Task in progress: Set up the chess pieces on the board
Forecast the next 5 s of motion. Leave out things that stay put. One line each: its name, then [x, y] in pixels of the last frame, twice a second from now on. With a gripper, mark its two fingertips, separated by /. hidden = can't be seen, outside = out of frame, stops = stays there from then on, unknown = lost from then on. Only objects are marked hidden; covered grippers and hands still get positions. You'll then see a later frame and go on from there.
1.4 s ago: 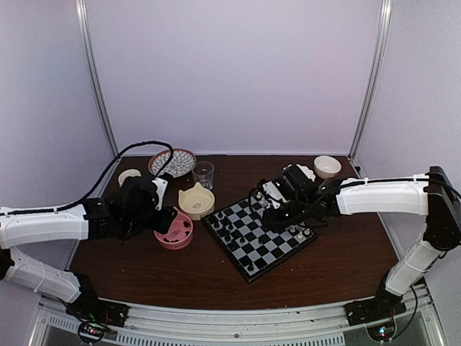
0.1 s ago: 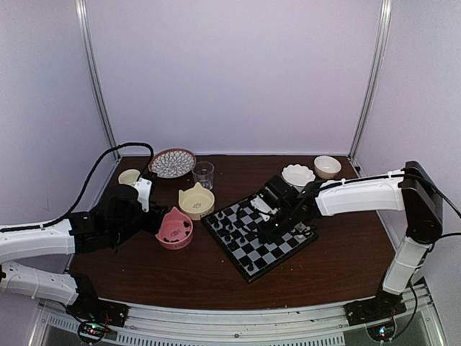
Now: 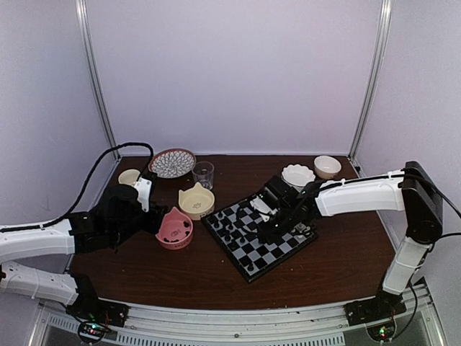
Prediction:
black chess piece: [260, 239] [254, 240] [248, 242] [243, 244] [241, 248] stops
robot's left gripper: [157, 204]/[167, 208] [156, 203]/[166, 207] [155, 202]/[166, 206] [156, 202]/[166, 206] [156, 202]/[166, 206] [156, 202]/[166, 206] [156, 203]/[166, 207] [161, 211]/[170, 214] [175, 224]/[185, 226] [178, 231]/[187, 228] [178, 230]/[186, 225]
robot's right gripper: [259, 238]/[264, 235] [259, 238]/[261, 237] [248, 240]/[250, 239] [244, 241]/[245, 240] [239, 247]/[240, 245] [238, 250]/[240, 247] [236, 250]/[242, 242] [256, 228]/[265, 220] [262, 224]/[272, 217] stops

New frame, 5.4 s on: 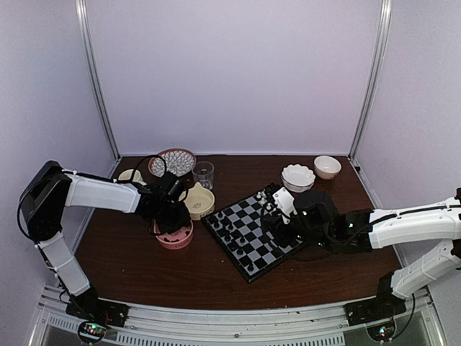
robot's left gripper: [180, 227]/[189, 222] [181, 227]/[189, 223] [180, 226]/[187, 223] [179, 223]/[186, 221] [182, 222]/[185, 221] [174, 227]/[180, 227] [175, 227]/[181, 227] [175, 227]/[178, 227] [175, 226]/[179, 226] [176, 224]/[186, 226] [178, 227]/[189, 228]

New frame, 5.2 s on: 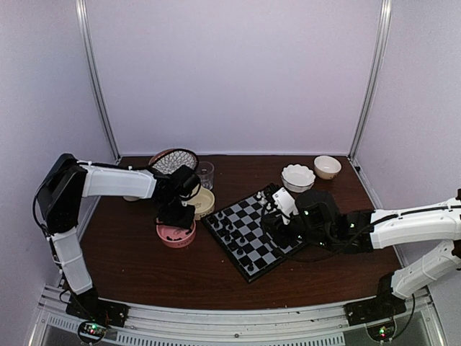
robot's left gripper: [178, 225]/[190, 226] [179, 221]/[190, 224] [183, 222]/[188, 223] [178, 221]/[180, 221] [179, 220]/[185, 221] [177, 219]/[185, 220] [177, 217]/[181, 217] [178, 210]/[182, 210] [204, 209]/[208, 208] [237, 216]/[240, 214] [247, 218]/[251, 216]
robot's right gripper: [261, 224]/[270, 216] [261, 224]/[270, 217] [261, 224]/[270, 217] [260, 226]/[269, 218] [260, 226]/[269, 219] [260, 226]/[269, 219] [260, 226]/[269, 219] [256, 230]/[265, 222] [254, 227]/[262, 219] [253, 225]/[261, 217] [253, 227]/[260, 221]

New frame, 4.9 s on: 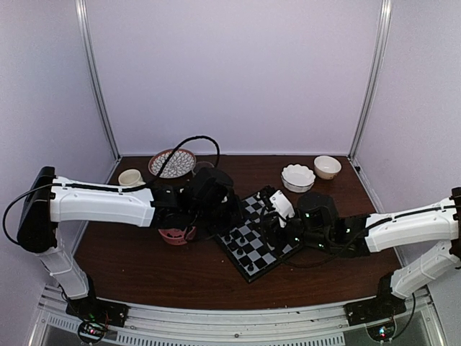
black chess pawn: hidden hidden [250, 222] [258, 224] [254, 225] [254, 230] [255, 236] [255, 242] [256, 245] stops
robot's left gripper: [246, 217]/[249, 216] [250, 219]/[253, 217] [253, 223]/[256, 221] [233, 212]/[245, 207] [198, 212]/[213, 219] [177, 216]/[193, 227] [172, 218]/[187, 229] [168, 219]/[183, 231] [167, 218]/[182, 230] [162, 220]/[179, 231] [161, 221]/[177, 232]
robot's right gripper: [253, 226]/[261, 220] [253, 228]/[259, 222] [255, 226]/[257, 224] [259, 224]/[260, 223] [255, 222]/[256, 221] [262, 244]/[263, 243] [261, 246]/[262, 245] [258, 248]/[263, 243] [257, 237]/[265, 229] [253, 240]/[260, 233] [254, 242]/[259, 236]

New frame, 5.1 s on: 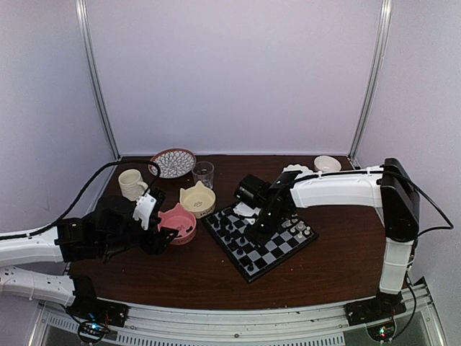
robot's left gripper: [161, 221]/[177, 232] [161, 222]/[178, 233] [162, 223]/[178, 234] [162, 223]/[179, 234] [163, 224]/[179, 235] [163, 224]/[179, 235] [163, 224]/[179, 235] [159, 221]/[176, 231] [145, 208]/[162, 210] [156, 222]/[169, 224] [152, 215]/[163, 217]
robot's right gripper: [254, 242]/[259, 237] [255, 245]/[258, 242] [253, 244]/[254, 243] [250, 245]/[251, 244] [247, 247]/[248, 246] [247, 246]/[248, 245] [246, 247]/[249, 243] [245, 245]/[250, 239] [253, 218]/[262, 210] [259, 220]/[269, 212] [255, 217]/[265, 210]

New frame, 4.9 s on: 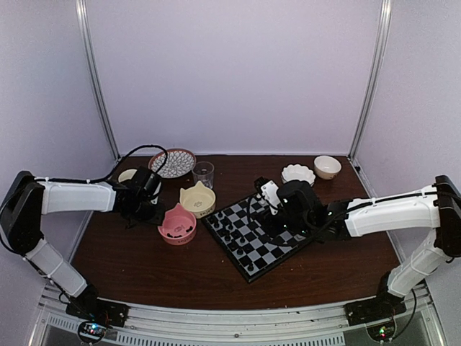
pink cat-shaped bowl: [176, 226] [175, 220] [160, 229] [169, 237] [172, 240] stops
small black chess piece: [189, 229] [186, 223] [172, 235] [182, 242] [185, 241] [183, 237] [182, 238] hidden hidden [181, 216] [207, 210]
robot's left gripper: [152, 215]/[164, 218] [157, 214]/[158, 214] [141, 223]/[142, 223] [155, 233]/[157, 233] [153, 215]/[163, 218] [175, 231]/[183, 236] [175, 232]/[183, 237] [179, 232]/[185, 236] [182, 230]/[185, 232] [177, 214]/[181, 215] [209, 212]/[211, 210]

